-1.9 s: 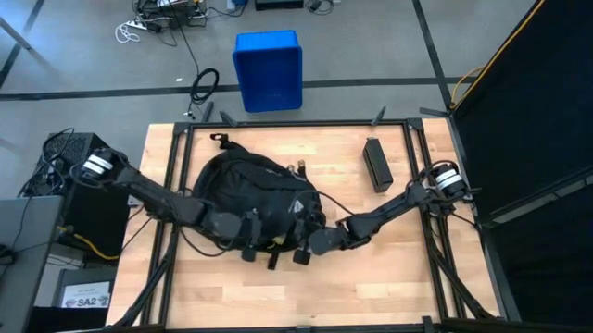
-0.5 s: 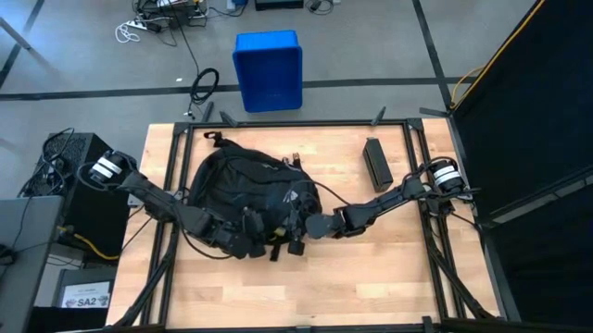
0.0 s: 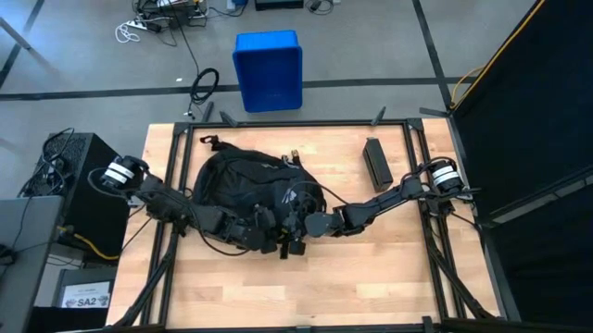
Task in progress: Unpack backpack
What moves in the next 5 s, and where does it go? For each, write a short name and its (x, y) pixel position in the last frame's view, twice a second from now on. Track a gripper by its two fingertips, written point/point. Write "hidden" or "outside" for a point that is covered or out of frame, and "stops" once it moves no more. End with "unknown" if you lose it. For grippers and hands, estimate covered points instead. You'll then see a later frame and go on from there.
black backpack: (258, 197) (262, 201) (266, 207) (263, 211) (252, 206) (256, 211) stops
translucent zip pouch with yellow edges: (265, 201) (269, 205) (273, 212) (271, 215) (261, 211) (263, 217) stops
robot's left gripper: (278, 205)/(284, 222) (272, 206)/(272, 207) (272, 227)/(272, 227) (272, 227)/(272, 228) stops
robot's right gripper: (276, 227)/(277, 220) (296, 221)/(296, 214) (303, 234)/(301, 226) (308, 245)/(301, 234) (288, 233)/(285, 226) (285, 240)/(281, 234) (279, 250)/(276, 242) (289, 261)/(284, 251) (300, 267)/(293, 255) (288, 242)/(284, 231) (285, 230)/(285, 230)

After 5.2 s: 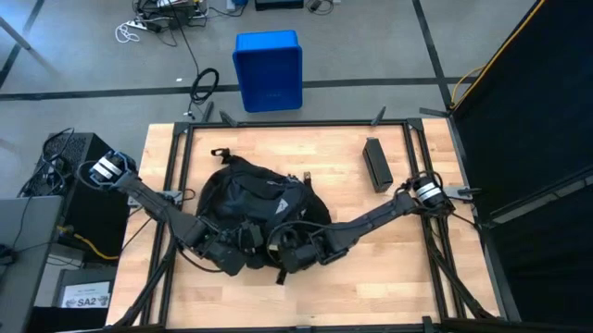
black backpack: (262, 212) (260, 200) (260, 200) (259, 199) (258, 198) (260, 198) (259, 196) (259, 185) (259, 172) stops
translucent zip pouch with yellow edges: (268, 216) (274, 213) (274, 213) (272, 212) (270, 209) (276, 210) (284, 214) (292, 211) (300, 206) (312, 224) (317, 229)
clear plastic compartment box: hidden hidden hidden hidden hidden hidden hidden hidden (302, 210) (313, 228) (320, 235)
robot's left gripper: (273, 224)/(273, 224) (272, 212)/(272, 212) (272, 213)/(272, 213) (273, 216)/(273, 216) (273, 217)/(273, 217) (271, 212)/(271, 212) (271, 211)/(271, 211) (268, 200)/(268, 200) (277, 180)/(277, 180) (277, 167)/(277, 167) (279, 162)/(281, 168)
robot's right gripper: (284, 233)/(284, 233) (294, 244)/(294, 244) (301, 254)/(299, 250) (295, 245)/(289, 230) (277, 228)/(276, 225) (280, 234)/(280, 234) (284, 241)/(284, 241) (289, 239)/(289, 239) (292, 236)/(292, 236) (299, 253)/(299, 253) (316, 253)/(316, 253)

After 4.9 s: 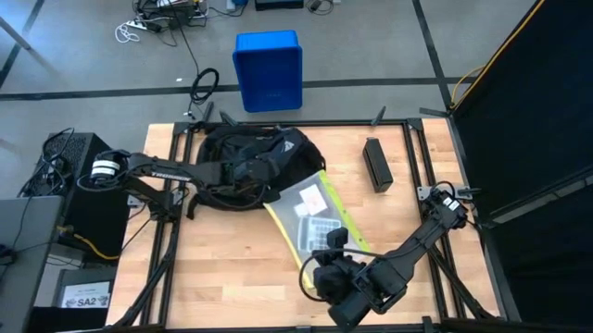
clear plastic compartment box: (320, 235) (321, 237) (322, 238) (323, 239) (325, 239) (326, 240) (328, 238) (330, 239) stops
robot's left gripper: (280, 164)/(281, 168) (281, 169)/(285, 185) (292, 237)/(287, 254) (304, 253)/(298, 264) (314, 256)/(306, 265) (314, 256)/(307, 264) (312, 257)/(312, 257) (310, 253)/(310, 253) (311, 251)/(311, 251) (312, 251)/(312, 251) (304, 241)/(303, 242)
robot's right gripper: (315, 252)/(314, 252) (317, 251)/(317, 251) (319, 255)/(319, 255) (319, 259)/(319, 259) (319, 262)/(319, 262) (325, 268)/(325, 268) (329, 274)/(329, 274) (333, 287)/(333, 284) (329, 301)/(327, 288) (312, 274)/(313, 265) (310, 273)/(310, 273)

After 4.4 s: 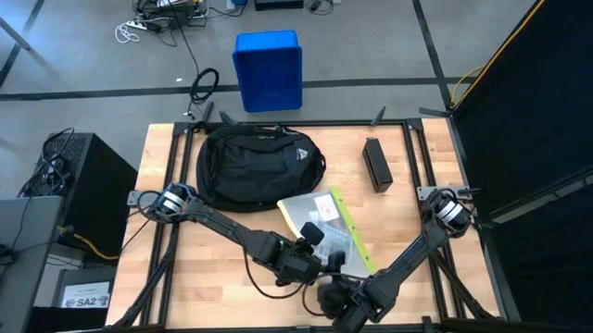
translucent zip pouch with yellow edges: (325, 235) (324, 235) (324, 235) (323, 235) (322, 234) (322, 234) (321, 234) (321, 234) (324, 246) (325, 257) (319, 251)
clear plastic compartment box: (331, 242) (329, 243) (328, 244) (327, 244) (327, 243) (327, 243) (326, 243) (326, 243) (328, 253) (329, 264) (321, 259)
robot's left gripper: (312, 251)/(312, 251) (307, 244)/(307, 244) (301, 270)/(300, 274) (299, 276)/(297, 286) (303, 263)/(302, 279) (296, 270)/(295, 285) (305, 265)/(305, 280) (306, 264)/(306, 272) (298, 263)/(298, 263) (282, 246)/(282, 246) (285, 279)/(285, 279)
robot's right gripper: (313, 278)/(314, 267) (310, 273)/(310, 273) (309, 270)/(309, 270) (308, 270)/(308, 270) (307, 269)/(307, 269) (306, 268)/(306, 268) (305, 267)/(305, 267) (305, 268)/(305, 268) (312, 284)/(312, 284) (324, 304)/(324, 304) (308, 278)/(308, 278)

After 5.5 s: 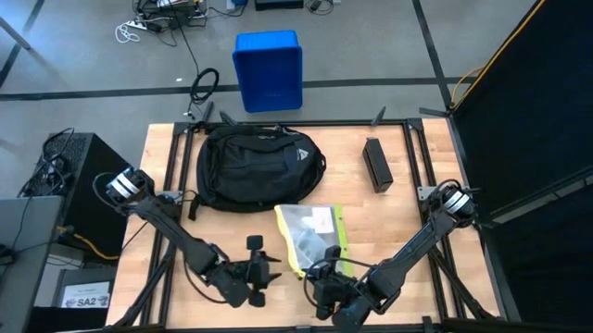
translucent zip pouch with yellow edges: (314, 242) (314, 242) (314, 242) (322, 256) (332, 272) (337, 269) (335, 267) (334, 263) (332, 258) (322, 253) (319, 252)
clear plastic compartment box: (315, 250) (315, 250) (315, 250) (324, 263) (335, 278) (341, 278) (339, 279) (339, 274) (337, 267) (326, 256) (322, 253)
robot's left gripper: (282, 262)/(282, 272) (294, 258)/(296, 273) (300, 265)/(301, 278) (293, 267)/(293, 267) (271, 247)/(271, 247) (264, 245)/(264, 246) (290, 268)/(288, 279) (294, 253)/(291, 262) (288, 253)/(288, 253) (274, 284)/(274, 284) (284, 269)/(284, 271)
robot's right gripper: (303, 271)/(303, 271) (302, 272)/(302, 272) (302, 272)/(302, 272) (306, 280)/(306, 280) (333, 322)/(333, 322) (346, 312)/(346, 312) (342, 303)/(342, 303) (341, 303)/(341, 303) (347, 292)/(347, 292) (337, 263)/(337, 263) (329, 262)/(329, 262)

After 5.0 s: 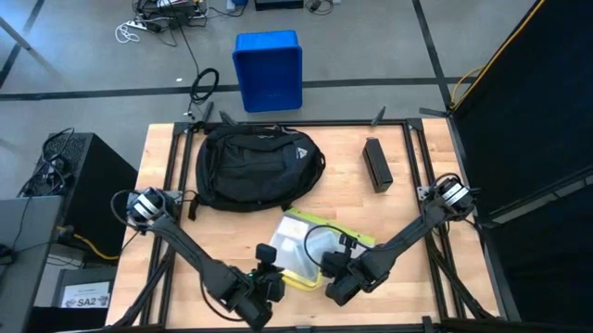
translucent zip pouch with yellow edges: (319, 252) (316, 253) (317, 251) (320, 249) (320, 257) (321, 265) (322, 265) (323, 265) (323, 264) (326, 263) (331, 262)
clear plastic compartment box: (322, 253) (320, 254) (320, 252) (321, 250) (322, 256) (324, 262) (325, 262) (325, 261) (323, 262) (310, 272) (297, 283)
robot's left gripper: (284, 269)/(284, 271) (284, 292)/(282, 304) (285, 276)/(286, 287) (287, 245)/(290, 255) (287, 247)/(288, 258) (292, 251)/(292, 262) (297, 269)/(295, 279) (306, 268)/(301, 275) (308, 274)/(303, 278) (302, 281)/(302, 281) (259, 291)/(259, 291)
robot's right gripper: (329, 262)/(329, 262) (330, 266)/(330, 266) (324, 265)/(324, 265) (324, 268)/(324, 268) (327, 302)/(327, 301) (325, 294)/(324, 280) (331, 249)/(332, 246) (331, 248)/(331, 247) (326, 246)/(326, 246) (329, 244)/(329, 244) (331, 240)/(331, 240)

